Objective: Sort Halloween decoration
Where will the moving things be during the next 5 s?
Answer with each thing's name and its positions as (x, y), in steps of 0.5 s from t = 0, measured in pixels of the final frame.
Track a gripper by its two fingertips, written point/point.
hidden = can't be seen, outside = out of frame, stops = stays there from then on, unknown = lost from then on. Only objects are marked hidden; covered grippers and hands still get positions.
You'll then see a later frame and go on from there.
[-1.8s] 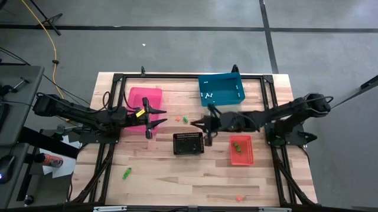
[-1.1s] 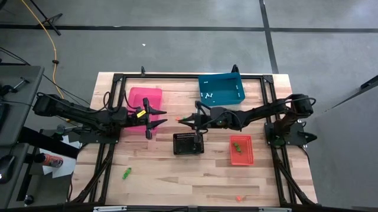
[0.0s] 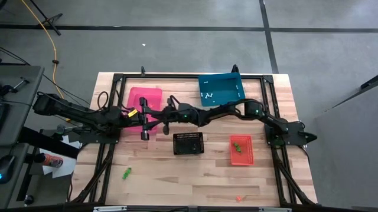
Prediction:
robot's left gripper: (164, 113)/(165, 120) (164, 113)/(165, 120) (164, 114)/(165, 120) (165, 114)/(165, 121) (165, 112)/(166, 118) (169, 114)/(170, 120) (170, 114)/(170, 120) (166, 116)/(166, 121) (168, 132)/(168, 137) (139, 168)/(142, 171) (128, 165)/(132, 168)
robot's right gripper: (152, 116)/(152, 116) (150, 117)/(151, 114) (151, 121)/(153, 112) (171, 119)/(173, 110) (192, 115)/(194, 107) (191, 117)/(193, 107) (191, 117)/(193, 107) (191, 117)/(193, 107) (191, 117)/(193, 107) (192, 116)/(194, 106) (193, 113)/(195, 103)

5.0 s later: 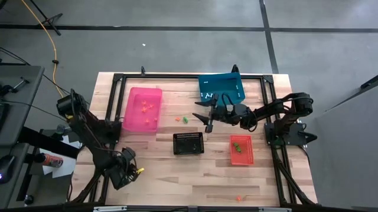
robot's left gripper: (128, 165)/(132, 168) (124, 169)/(128, 172) (124, 166)/(128, 168) (128, 166)/(128, 166) (132, 164)/(132, 164) (125, 168)/(127, 170) (124, 168)/(128, 171) (125, 167)/(128, 170) (124, 167)/(127, 170) (125, 168)/(126, 168) (138, 156)/(138, 156)

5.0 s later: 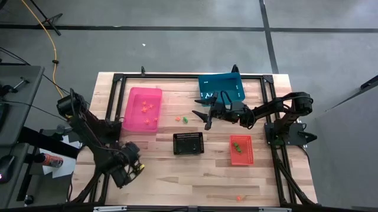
small green decoration: hidden hidden hidden (180, 124) (189, 130) hidden hidden (244, 149) stops
robot's left gripper: (138, 156)/(138, 156) (176, 136)/(176, 136) (185, 124)/(185, 124) (181, 123)/(181, 123) (189, 129)/(189, 129) (225, 141)/(225, 141) (239, 144)/(239, 144) (240, 142)/(239, 149) (212, 139)/(210, 147) (179, 124)/(179, 132) (178, 124)/(177, 132)
robot's right gripper: (192, 110)/(195, 101) (192, 112)/(194, 103) (194, 128)/(193, 118) (197, 136)/(196, 126) (200, 134)/(200, 123) (215, 133)/(214, 121) (216, 136)/(215, 124) (216, 136)/(215, 124) (216, 136)/(215, 124) (212, 135)/(211, 124) (209, 132)/(210, 120)

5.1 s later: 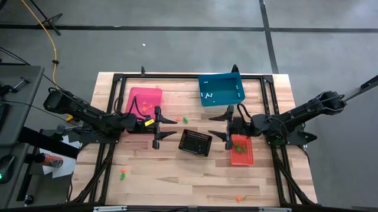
small green decoration: (185, 120) (185, 120) hidden hidden hidden hidden hidden (210, 120) (209, 122) (215, 131) hidden
robot's left gripper: (178, 124)/(177, 132) (166, 120)/(166, 129) (163, 121)/(162, 130) (154, 122)/(152, 130) (154, 122)/(152, 131) (154, 123)/(152, 131) (155, 121)/(154, 130) (168, 118)/(168, 126) (179, 117)/(180, 124) stops
robot's right gripper: (208, 131)/(209, 119) (187, 112)/(192, 106) (183, 114)/(188, 107) (183, 118)/(188, 113) (184, 121)/(188, 117) (185, 117)/(185, 117) (198, 119)/(198, 119) (211, 119)/(211, 119) (210, 122)/(210, 122) (213, 128)/(213, 128) (237, 150)/(237, 150)

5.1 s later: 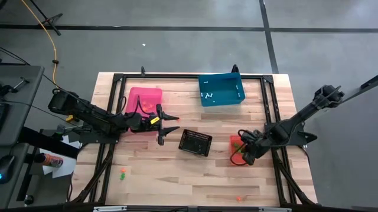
robot's left gripper: (180, 119)/(180, 127) (180, 119)/(180, 127) (179, 119)/(180, 127) (178, 115)/(180, 122) (177, 109)/(180, 114) (175, 112)/(178, 117) (177, 115)/(179, 120) (176, 115)/(178, 121) (177, 117)/(177, 117) (179, 119)/(179, 120) (178, 115)/(178, 121)
robot's right gripper: (241, 151)/(241, 151) (243, 151)/(243, 151) (241, 152)/(244, 149) (229, 148)/(230, 143) (227, 139)/(228, 133) stops

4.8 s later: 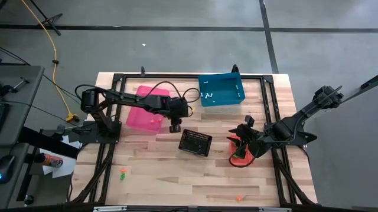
robot's left gripper: (181, 116)/(181, 120) (180, 117)/(178, 123) (178, 117)/(177, 123) (176, 120)/(176, 121) (178, 114)/(178, 114) (184, 115)/(184, 115) (188, 118)/(188, 123) (190, 118)/(190, 123) (187, 118)/(187, 118) (186, 113)/(186, 113) (184, 117)/(184, 119)

